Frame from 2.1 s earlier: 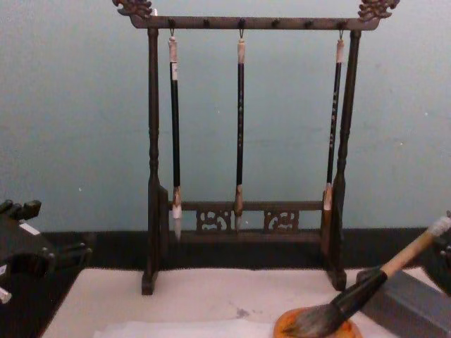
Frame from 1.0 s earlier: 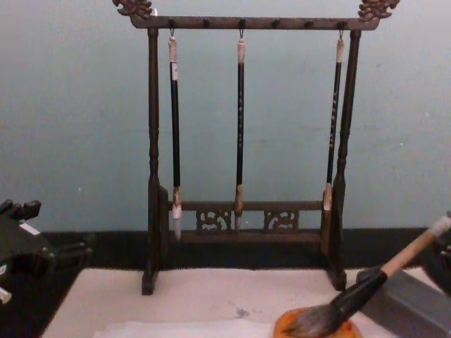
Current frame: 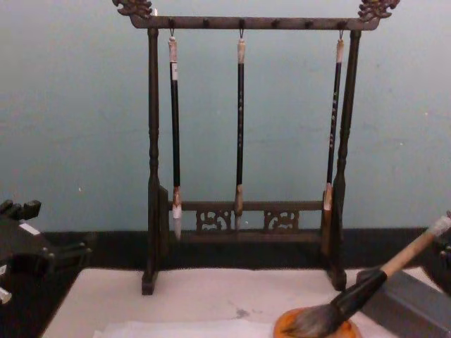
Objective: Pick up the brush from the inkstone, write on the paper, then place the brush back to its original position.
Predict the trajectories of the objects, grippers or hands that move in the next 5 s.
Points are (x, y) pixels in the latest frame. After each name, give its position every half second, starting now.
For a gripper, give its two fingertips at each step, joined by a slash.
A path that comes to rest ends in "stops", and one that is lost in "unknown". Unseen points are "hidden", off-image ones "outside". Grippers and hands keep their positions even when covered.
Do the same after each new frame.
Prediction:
large calligraphy brush with wooden handle: (364, 287) (364, 287) (364, 287) (364, 287) (364, 287) (364, 287) (364, 287) (364, 286) (364, 286) (365, 284) (368, 272)
right gripper: (440, 244)/(450, 210) (440, 244)/(450, 210) (442, 243)/(450, 210) outside outside (424, 220)/(450, 240) (404, 207)/(447, 244) (408, 213)/(443, 242) (414, 224)/(436, 239) (415, 223)/(433, 236) (417, 204)/(435, 218)

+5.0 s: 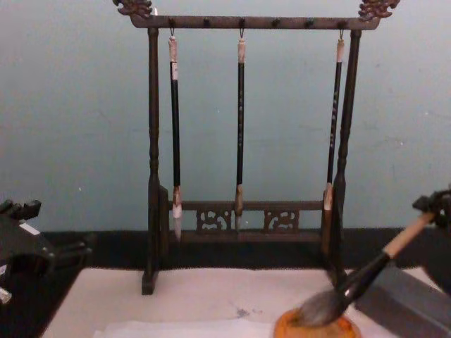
large calligraphy brush with wooden handle: (368, 272) (353, 211) (334, 170) (331, 181) (336, 218) (341, 254) (354, 281) (371, 286) (367, 264) (345, 278) (358, 270)
right gripper: (417, 204)/(435, 218) (400, 134)/(417, 146) (365, 70)/(383, 78) (345, 69)/(363, 71) (339, 107)/(355, 104) (333, 144)/(347, 137) (334, 174)/(349, 163) (344, 183)/(362, 172) (350, 155)/(366, 146) (330, 170)/(344, 160) (344, 163)/(359, 154)

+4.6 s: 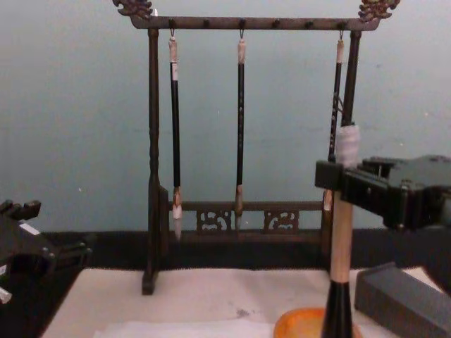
large calligraphy brush with wooden handle: (340, 283) (362, 267) (372, 260) (341, 285) (362, 277) (356, 235) (351, 193) (345, 187) (344, 204) (352, 243) (360, 283)
right gripper: (324, 175)/(339, 165) (349, 160)/(364, 151) (359, 154)/(374, 145) (326, 178)/(340, 169) (351, 172)/(365, 164) (354, 128)/(369, 124) (358, 84)/(373, 84) (358, 80)/(375, 82) (368, 105)/(385, 109) (393, 158)/(411, 166) (419, 211)/(436, 223)

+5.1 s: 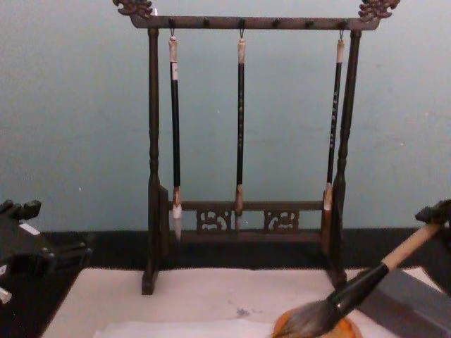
large calligraphy brush with wooden handle: (360, 285) (369, 295) stops
right gripper: (419, 215)/(437, 227) (427, 234)/(443, 246) (427, 230)/(443, 242) (425, 228)/(443, 242) (422, 224)/(448, 247) (422, 215)/(450, 245) (423, 207)/(450, 243) outside (434, 220)/(450, 204) (438, 235)/(450, 210) (441, 246)/(450, 214)

